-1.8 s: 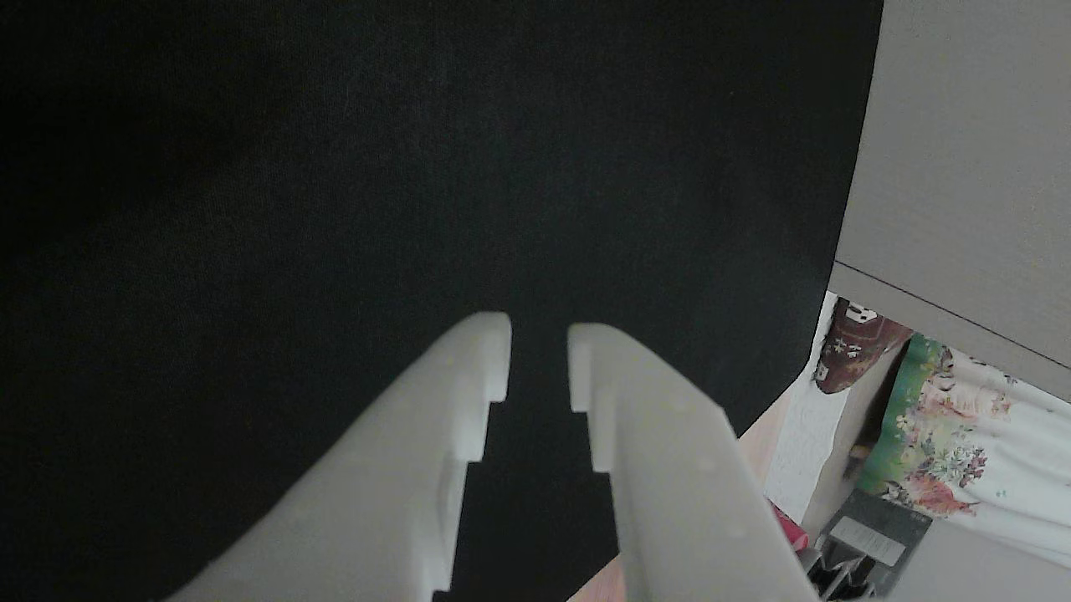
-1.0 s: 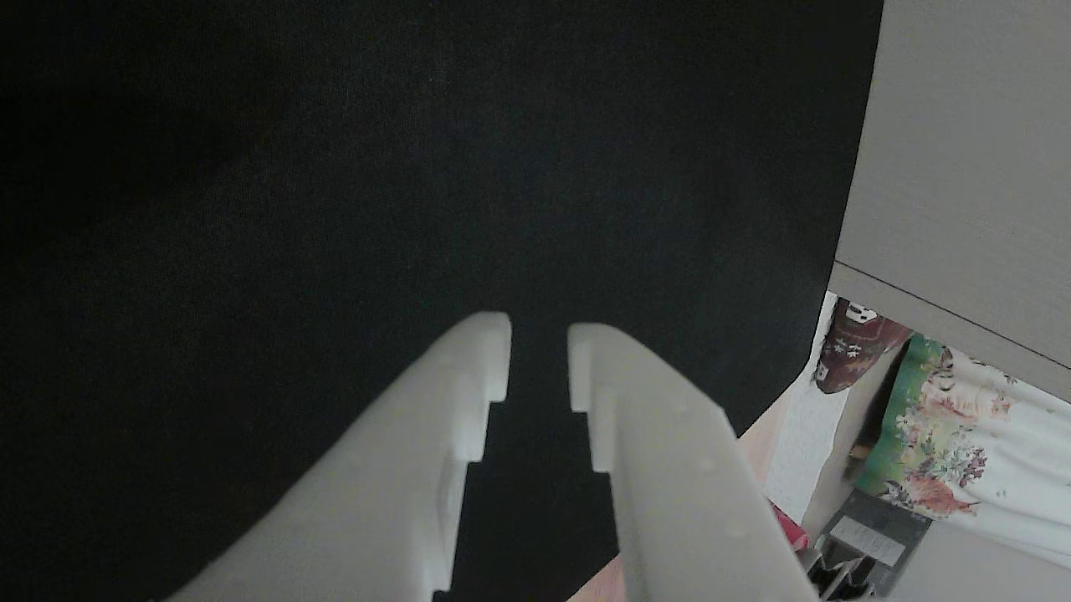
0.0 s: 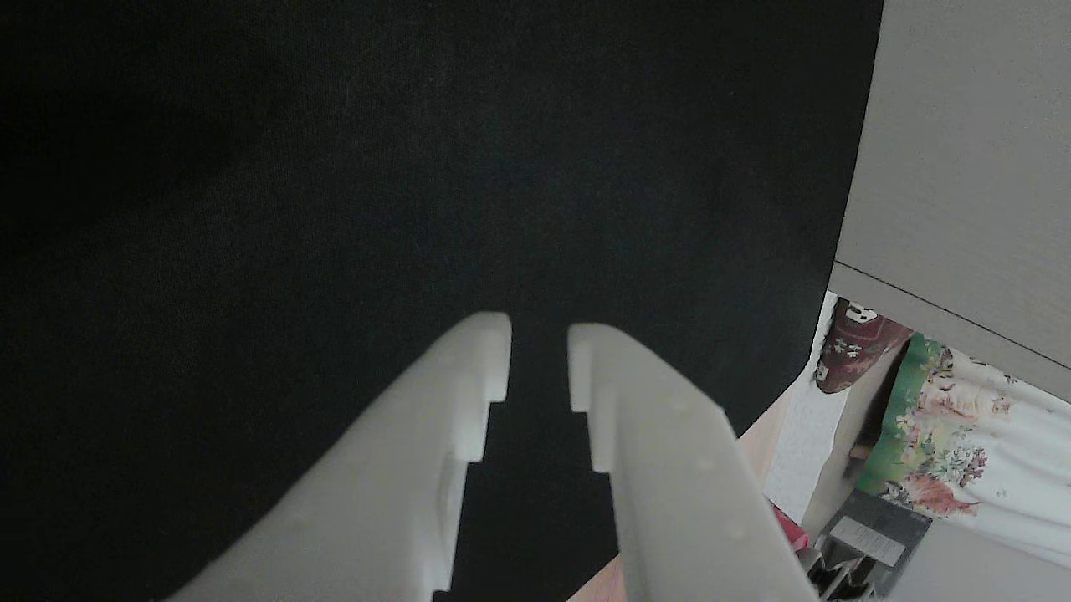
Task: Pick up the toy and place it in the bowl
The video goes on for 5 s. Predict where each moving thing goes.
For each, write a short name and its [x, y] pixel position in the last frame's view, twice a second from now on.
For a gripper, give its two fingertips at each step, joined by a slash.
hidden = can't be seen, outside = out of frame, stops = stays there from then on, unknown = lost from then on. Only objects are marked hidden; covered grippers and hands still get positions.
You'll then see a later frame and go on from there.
pink toy meat block: hidden hidden hidden hidden hidden hidden [485, 82] [479, 109] [469, 153] [459, 198] [536, 213]
white gripper: [497, 318]/[581, 328] [497, 318]/[581, 328] [497, 318]/[581, 328] [497, 318]/[581, 328] [497, 318]/[581, 328] [498, 317]/[581, 327] [498, 316]/[582, 326] [499, 316]/[583, 326] [500, 315]/[584, 325] [500, 315]/[585, 325] [501, 314]/[720, 336]

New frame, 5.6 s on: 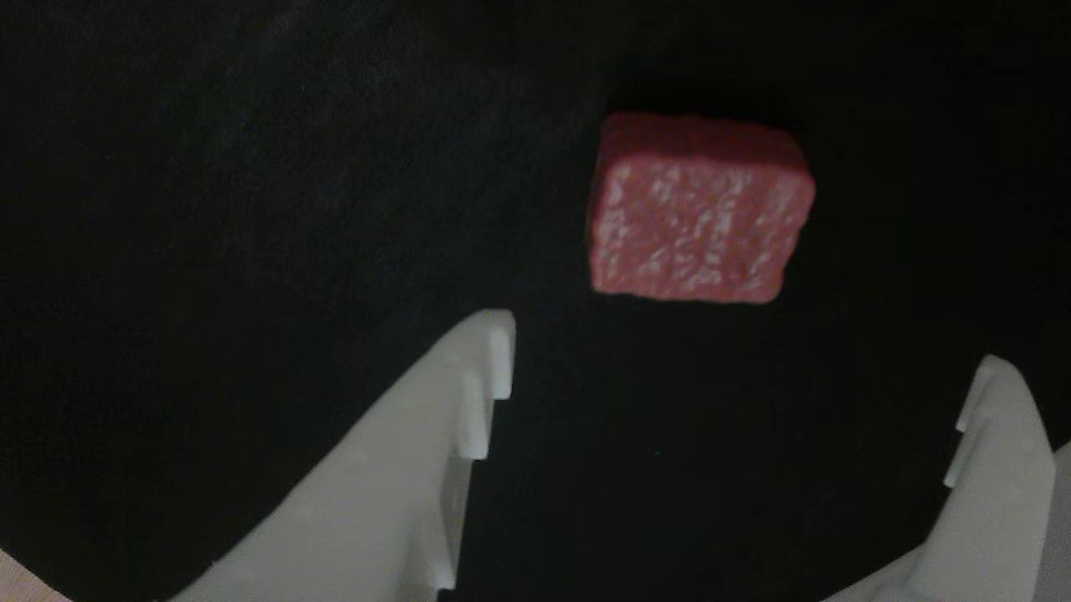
pink toy meat block: [698, 207] [743, 301] [771, 381] [767, 373] [669, 372] [644, 364] [644, 358] [643, 359] [648, 260] [655, 135] hidden
white gripper: [502, 314]/[989, 360] [502, 314]/[989, 360] [502, 314]/[989, 360] [502, 314]/[989, 360] [495, 313]/[832, 339] [494, 313]/[793, 334] [493, 313]/[792, 334] [492, 314]/[790, 336] [494, 315]/[798, 334] [496, 316]/[807, 331] [498, 315]/[693, 325]

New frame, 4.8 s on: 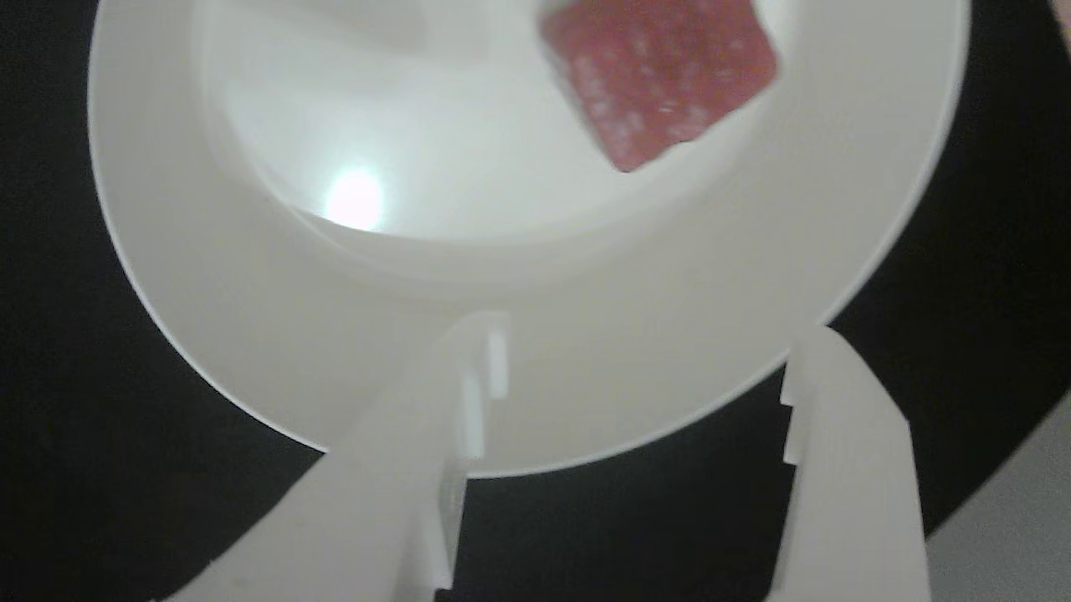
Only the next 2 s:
white gripper: [497, 316]/[813, 329] [498, 315]/[618, 324] [497, 318]/[589, 328] stops

